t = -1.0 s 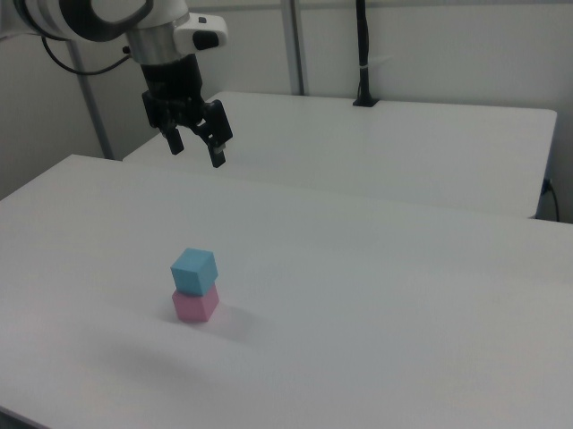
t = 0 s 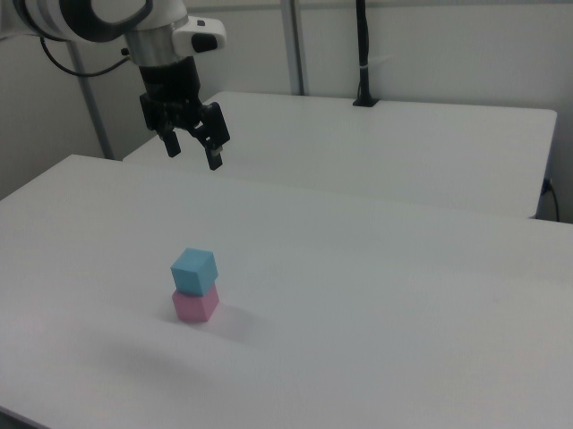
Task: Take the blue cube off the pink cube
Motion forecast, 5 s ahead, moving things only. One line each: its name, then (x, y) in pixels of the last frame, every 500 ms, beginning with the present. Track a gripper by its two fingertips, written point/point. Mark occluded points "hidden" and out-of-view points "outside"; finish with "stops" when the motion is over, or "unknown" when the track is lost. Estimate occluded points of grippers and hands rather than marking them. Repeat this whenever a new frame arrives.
blue cube: (194, 272) (194, 272) (194, 272) (194, 272) (194, 272) (194, 272) (187, 268) (177, 264) (168, 260) stops
gripper: (217, 166)/(178, 155) (216, 168)/(175, 158) (215, 201)/(168, 196) (212, 246)/(170, 239) (204, 260)/(166, 253) (211, 269)/(177, 264) (208, 261)/(184, 258) (183, 232)/(161, 230) (177, 255)/(156, 252) (183, 243)/(151, 238) (183, 183)/(151, 176)

